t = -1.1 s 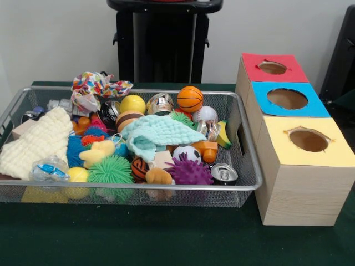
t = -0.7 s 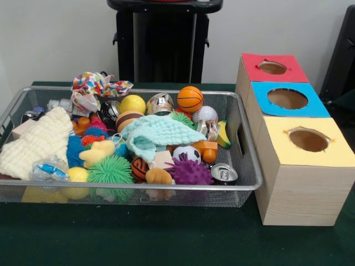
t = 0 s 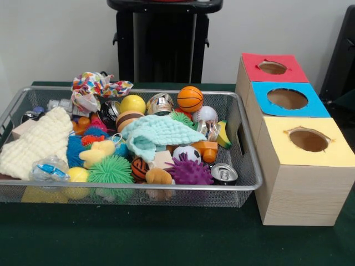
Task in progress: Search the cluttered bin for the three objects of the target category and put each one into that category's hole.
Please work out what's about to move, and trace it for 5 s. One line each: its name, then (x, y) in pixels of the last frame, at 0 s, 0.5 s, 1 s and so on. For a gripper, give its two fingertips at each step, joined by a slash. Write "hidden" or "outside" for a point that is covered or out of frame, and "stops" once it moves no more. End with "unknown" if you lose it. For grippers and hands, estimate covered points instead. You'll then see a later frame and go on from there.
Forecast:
gripper: outside outside outside (27, 126)/(9, 117) (49, 125)/(31, 116) (54, 139)/(37, 130) (58, 158)/(41, 149) (56, 159)/(40, 150) (49, 158)/(34, 148) (42, 156)/(27, 146) (33, 162)/(17, 151)

